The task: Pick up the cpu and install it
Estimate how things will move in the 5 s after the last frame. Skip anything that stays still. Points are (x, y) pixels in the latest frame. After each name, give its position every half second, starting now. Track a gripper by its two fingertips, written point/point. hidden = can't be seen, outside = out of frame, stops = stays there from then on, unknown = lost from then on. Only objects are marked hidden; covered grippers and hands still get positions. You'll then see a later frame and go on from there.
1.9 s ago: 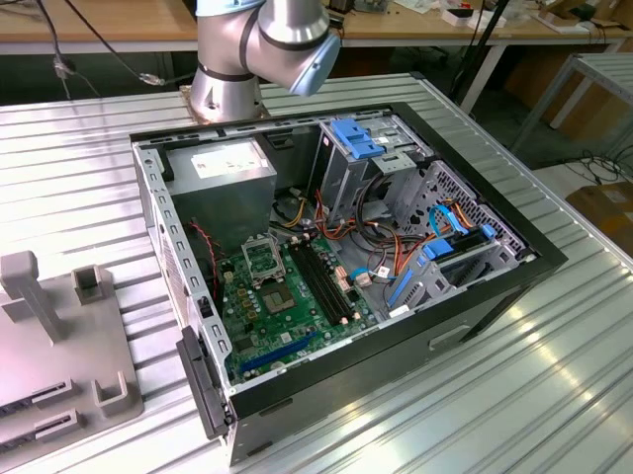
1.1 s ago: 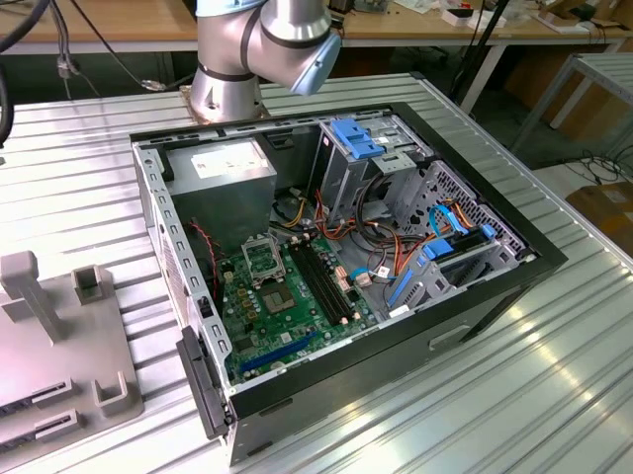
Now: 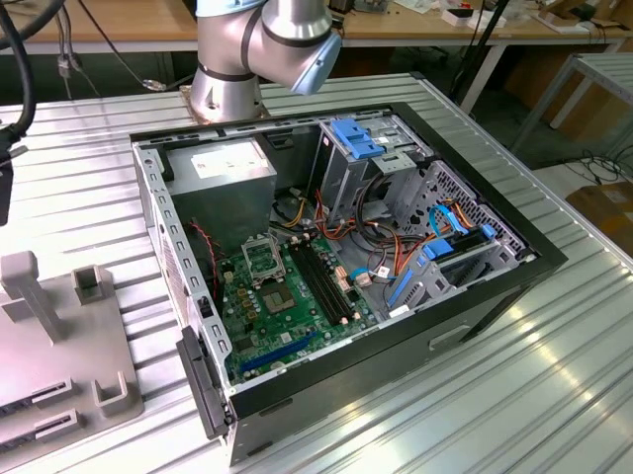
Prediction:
silver square CPU chip: hidden hidden hidden (4, 251) (16, 248) (31, 245) (46, 242) (62, 239) (78, 236) (93, 232) (109, 229)
gripper: outside outside (14, 250)/outside (31, 246)/outside (46, 243)/outside (59, 240)/(6, 253) (71, 237)/(20, 250) (84, 235)/(34, 247) (98, 232)/(50, 243) (117, 228)/(71, 239) (134, 224)/(89, 235)

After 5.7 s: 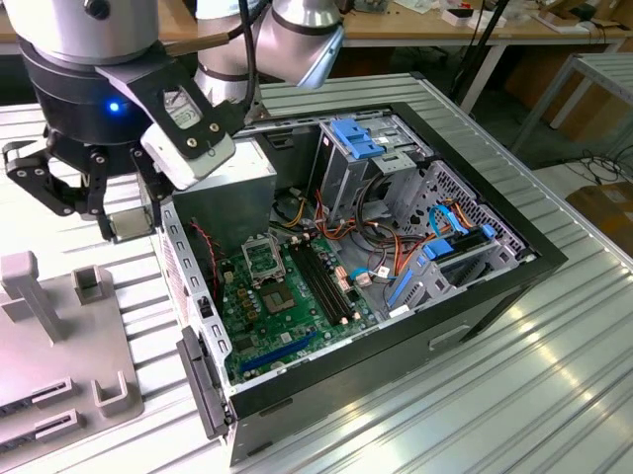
silver square CPU chip: (131, 224) (144, 221) (157, 218) (170, 215) (182, 213) (189, 211) (194, 210) (194, 210) (201, 210) (213, 209) (226, 209)
gripper: (152, 220)/(109, 231) (165, 217)/(123, 228) (178, 214)/(138, 224) (190, 212)/(150, 222) (200, 210)/(162, 219) (209, 208)/(171, 217) (211, 207)/(173, 217) (211, 207)/(173, 217) (211, 207)/(173, 217) (219, 209)/(181, 218) (233, 209)/(197, 218)

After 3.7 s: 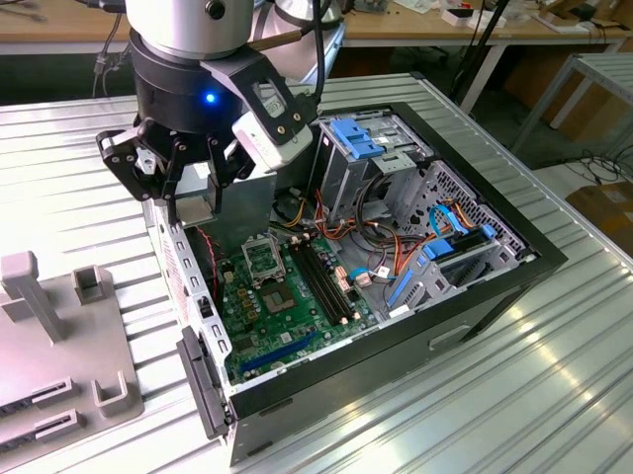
silver square CPU chip: (194, 210) (206, 210) (218, 209) (231, 209) (243, 208) (257, 206) (267, 206) (270, 208) (274, 210) (277, 213) (280, 215)
gripper: (211, 207)/(173, 217) (213, 208)/(175, 217) (225, 209)/(187, 218) (240, 208)/(204, 217) (258, 205)/(224, 214) (271, 203)/(238, 212) (282, 203)/(250, 211) (289, 207)/(257, 215) (292, 211)/(260, 220) stops

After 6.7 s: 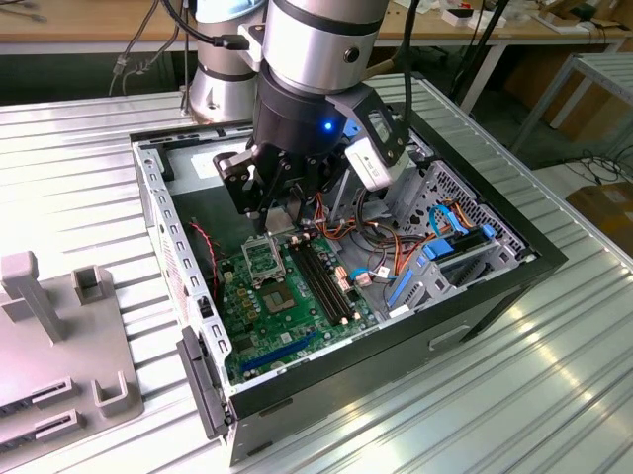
silver square CPU chip: (279, 220) (279, 221) (278, 223) (277, 225) (277, 226) (277, 228) (277, 229) stops

